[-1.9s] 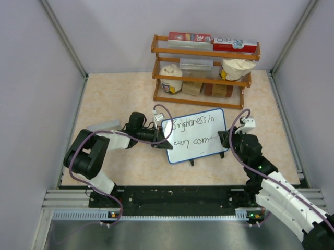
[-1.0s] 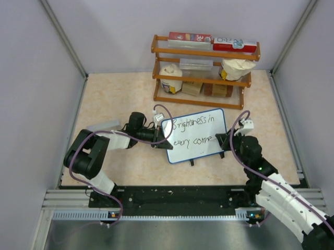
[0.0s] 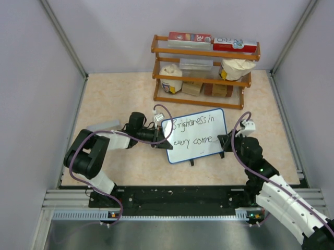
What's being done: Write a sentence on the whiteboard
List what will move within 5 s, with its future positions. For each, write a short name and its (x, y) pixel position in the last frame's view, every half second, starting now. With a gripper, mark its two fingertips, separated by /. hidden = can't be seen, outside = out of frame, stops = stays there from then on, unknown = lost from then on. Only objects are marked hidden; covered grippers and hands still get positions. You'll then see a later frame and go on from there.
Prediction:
white marker pen: (222, 139) (223, 136) (224, 134) (224, 135) (224, 138) (224, 138) (224, 137) (224, 135) (226, 135) (226, 135) (228, 135)

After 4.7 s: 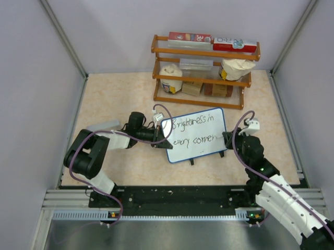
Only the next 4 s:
white marker pen: (227, 136) (230, 134) (230, 134) (226, 139) (216, 154) (212, 167) (203, 163) stops
robot's left gripper: (172, 147)/(172, 147) (172, 147)/(172, 147) (168, 147)/(170, 148) (158, 137)/(166, 143) (141, 123)/(156, 127) (138, 115)/(154, 119) (138, 115)/(154, 119) (138, 115)/(153, 118) (132, 116)/(149, 116)
robot's right gripper: (225, 132)/(226, 132) (227, 129)/(227, 129) (226, 129)/(227, 129) (223, 134)/(224, 134) (214, 150)/(215, 150) (210, 165)/(211, 166) (207, 162)/(216, 169) (209, 148)/(222, 151) (214, 130)/(231, 131)

